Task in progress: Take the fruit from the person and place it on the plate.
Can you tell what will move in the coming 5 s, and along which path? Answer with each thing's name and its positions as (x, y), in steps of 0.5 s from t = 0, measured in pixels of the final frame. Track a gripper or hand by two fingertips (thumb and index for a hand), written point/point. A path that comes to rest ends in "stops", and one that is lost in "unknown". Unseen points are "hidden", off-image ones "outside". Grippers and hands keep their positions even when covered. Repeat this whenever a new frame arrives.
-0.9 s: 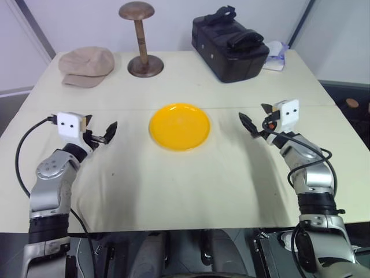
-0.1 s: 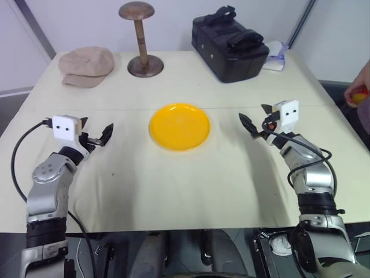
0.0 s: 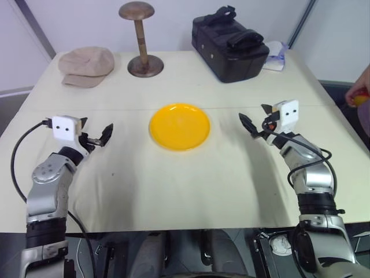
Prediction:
yellow-red mango: (362, 98) (317, 74) (273, 50) (251, 60) (251, 64) (254, 66) (251, 72) (225, 87) (199, 101) (186, 120) (170, 131)
left gripper: (113, 123)/(87, 117) (111, 123)/(86, 117) (109, 123)/(84, 118) (109, 124)/(83, 118) (140, 121)/(122, 106) (150, 119)/(133, 102) (150, 121)/(133, 105) (144, 128)/(126, 113) (138, 135)/(119, 121) (135, 137)/(115, 122) (125, 129)/(103, 116)
right gripper: (239, 113)/(261, 104) (238, 114)/(260, 105) (238, 114)/(260, 105) (238, 115)/(260, 106) (239, 116)/(261, 107) (241, 96)/(266, 86) (237, 80)/(263, 69) (210, 94)/(234, 82) (183, 108)/(205, 96) (173, 115)/(191, 102) (200, 93)/(219, 79)
person's hand: (368, 94)/(351, 105) (325, 63)/(307, 85) (282, 32)/(262, 65) (257, 40)/(240, 66) (258, 44)/(237, 64) (261, 46)/(239, 66) (271, 54)/(249, 74) (306, 76)/(297, 94) (342, 97)/(345, 114) (353, 119)/(358, 123) (356, 125)/(361, 127)

